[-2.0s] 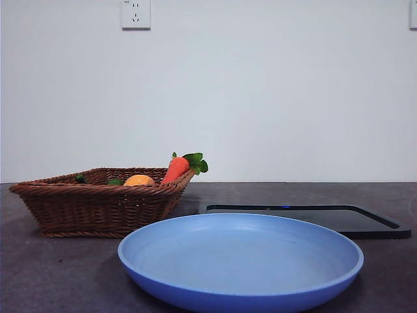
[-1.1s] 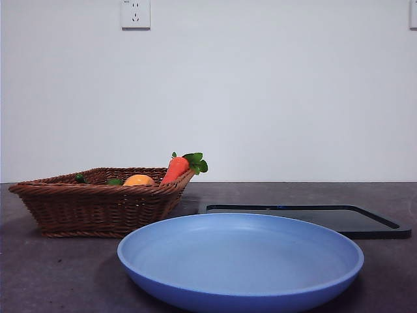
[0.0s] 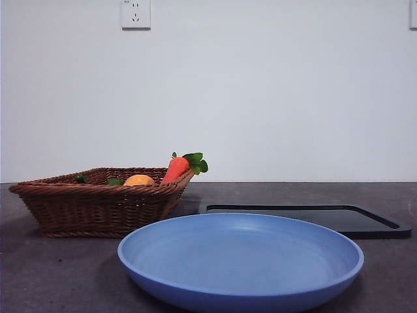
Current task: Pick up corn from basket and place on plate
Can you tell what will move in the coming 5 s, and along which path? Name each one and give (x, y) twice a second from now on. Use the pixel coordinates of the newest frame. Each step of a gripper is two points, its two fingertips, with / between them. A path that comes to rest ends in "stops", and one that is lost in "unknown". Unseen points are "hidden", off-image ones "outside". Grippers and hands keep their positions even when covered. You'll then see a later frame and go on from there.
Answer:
blue plate: (240, 263) (240, 263) (240, 263) (241, 263) (247, 241) (286, 134) (320, 80) (326, 82) (310, 107) (266, 136) (253, 146)
orange-yellow corn cob: (132, 192) (132, 192) (132, 192) (132, 192) (132, 192) (132, 192) (132, 192) (131, 193) (133, 135) (187, 101) (229, 123)
left gripper: outside outside outside outside outside (46, 110)/(96, 84) (103, 162)/(148, 154) (107, 193)/(143, 191) (112, 143)/(148, 143) (164, 110)/(207, 110) (203, 129)/(251, 129)
right gripper: outside (398, 73)/(416, 92) (322, 179)/(359, 198) (309, 242)/(340, 247) (320, 222)/(325, 224) (353, 116)/(359, 119) (390, 67)/(396, 72) (395, 67)/(401, 72) (377, 90)/(382, 95) (332, 130)/(337, 133) (320, 140)/(325, 143)

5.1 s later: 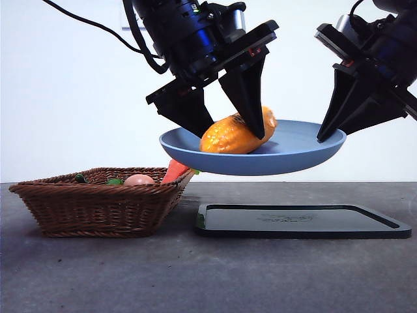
blue plate: (253, 147) (254, 143) (270, 141) (269, 177) (276, 207) stops
orange-yellow corn cob: (238, 133) (237, 130) (270, 129) (281, 171) (287, 201) stops
left gripper: (212, 138)/(261, 138) (205, 135)/(261, 127) (214, 46)/(261, 16) (197, 2)/(245, 0) (195, 2)/(243, 0) (195, 3)/(242, 0) (190, 7)/(237, 0) outside outside outside outside
right gripper: (320, 140)/(324, 143) (321, 141)/(326, 143) (333, 140)/(338, 143) (327, 176)/(331, 179) (336, 204)/(339, 207) (329, 192)/(350, 205) (355, 49)/(378, 66) (371, 4)/(395, 20) (371, 0)/(395, 14) (367, 0)/(390, 13) (362, 0)/(385, 12)

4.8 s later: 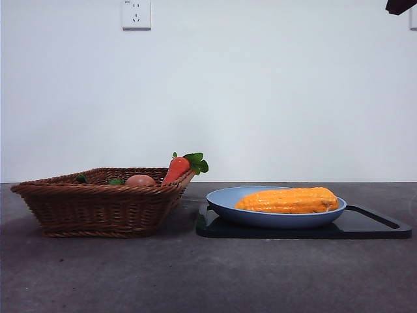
right gripper: (366, 0)/(390, 13) (355, 0)/(378, 10) (345, 0)/(368, 6) (341, 0)/(364, 4) (336, 0)/(358, 1) (335, 0)/(358, 0) outside outside outside outside outside

